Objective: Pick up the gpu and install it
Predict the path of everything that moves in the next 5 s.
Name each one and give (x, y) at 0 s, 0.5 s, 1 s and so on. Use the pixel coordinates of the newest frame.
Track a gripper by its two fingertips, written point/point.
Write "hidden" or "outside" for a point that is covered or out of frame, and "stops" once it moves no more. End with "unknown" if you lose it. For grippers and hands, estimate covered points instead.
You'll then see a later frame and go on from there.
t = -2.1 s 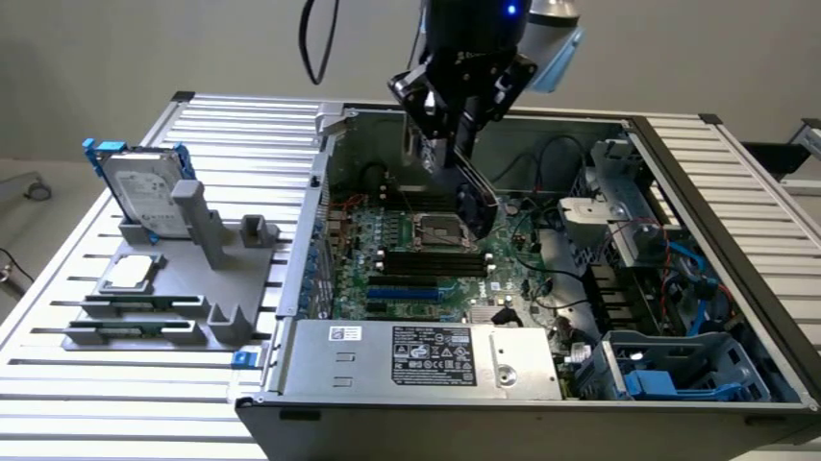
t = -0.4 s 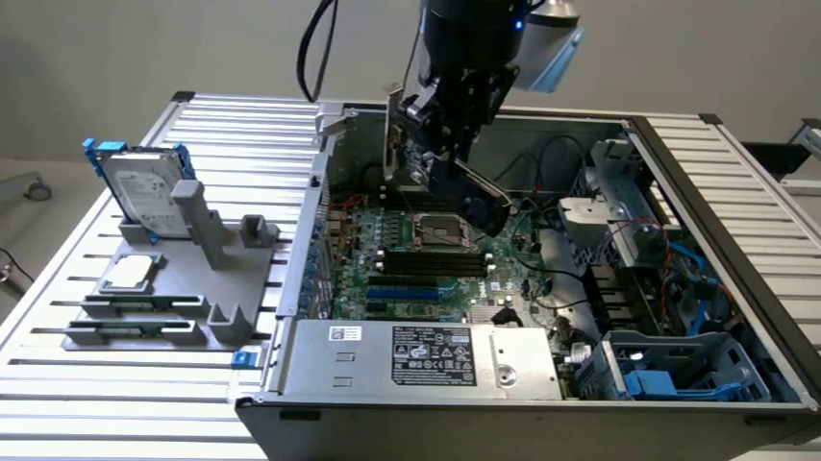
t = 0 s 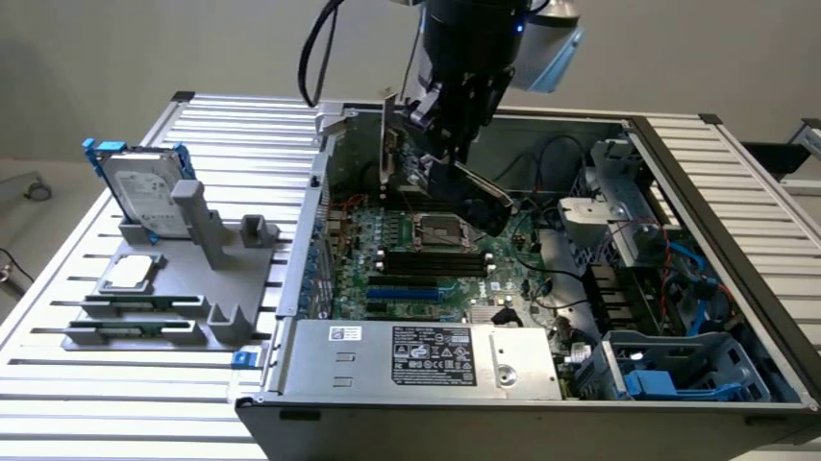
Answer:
graphics card: (446, 183) (445, 185) (444, 188) (443, 191) (441, 194) (439, 197) (437, 201) (435, 205) (433, 209) (430, 214) (428, 220)
gripper: (451, 165)/(441, 173) (449, 168)/(441, 176) (447, 171)/(440, 180) (446, 175)/(440, 185) (444, 179)/(439, 189) (442, 183)/(439, 193) (440, 187)/(439, 198) (438, 192)/(438, 203) (436, 196)/(437, 207) (433, 199)/(434, 210) (431, 207)/(432, 219)

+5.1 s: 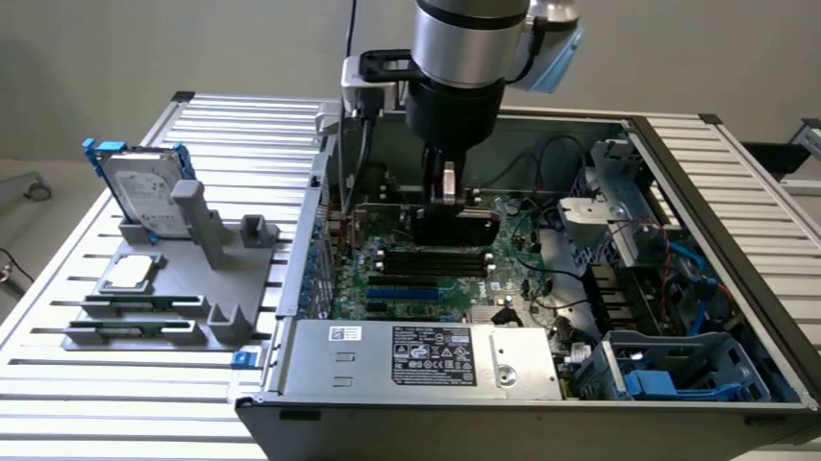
graphics card: (427, 222) (425, 227) (423, 233) (422, 238) (420, 242) (418, 245) (417, 248) (416, 251) (414, 254) stops
gripper: (430, 209)/(431, 221) (426, 217)/(427, 229) (424, 222)/(425, 234) (424, 225)/(425, 237) (421, 231)/(422, 243) (420, 233)/(421, 245) (419, 236)/(419, 248) (417, 239)/(418, 252) (416, 242)/(417, 254) stops

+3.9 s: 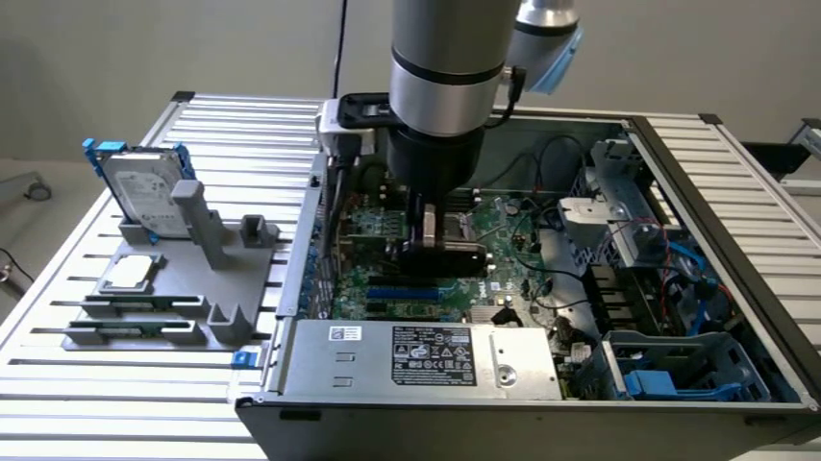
graphics card: (414, 254) (413, 256) (411, 258) (410, 260) (409, 262) (407, 265) (406, 268) stops
gripper: (417, 241)/(417, 254) (415, 244)/(416, 256) (414, 246)/(414, 258) (413, 248)/(413, 260) (412, 251)/(412, 263) (411, 254)/(411, 266) (410, 256)/(410, 268) stops

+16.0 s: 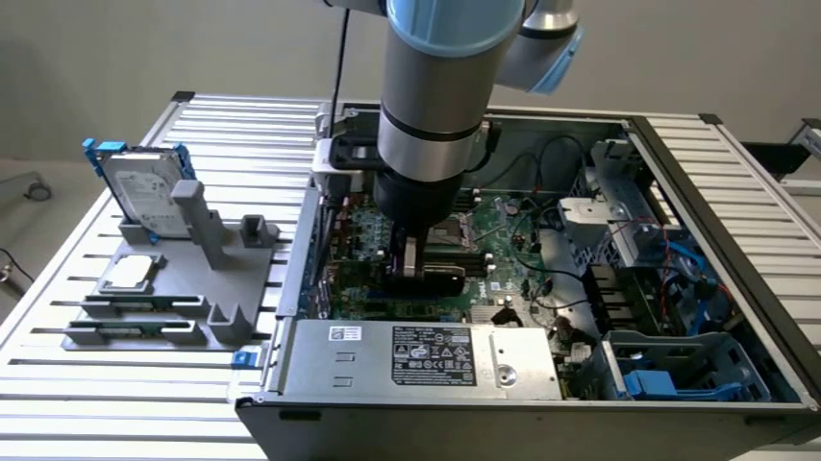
gripper: (399, 265)/(399, 277) (399, 266)/(399, 278) (399, 267)/(399, 279) (399, 267)/(399, 279) (399, 266)/(399, 279) (399, 260)/(399, 283) (399, 255)/(399, 278) (399, 249)/(399, 272) (398, 246)/(398, 269) (397, 248)/(397, 263) (397, 254)/(397, 254)

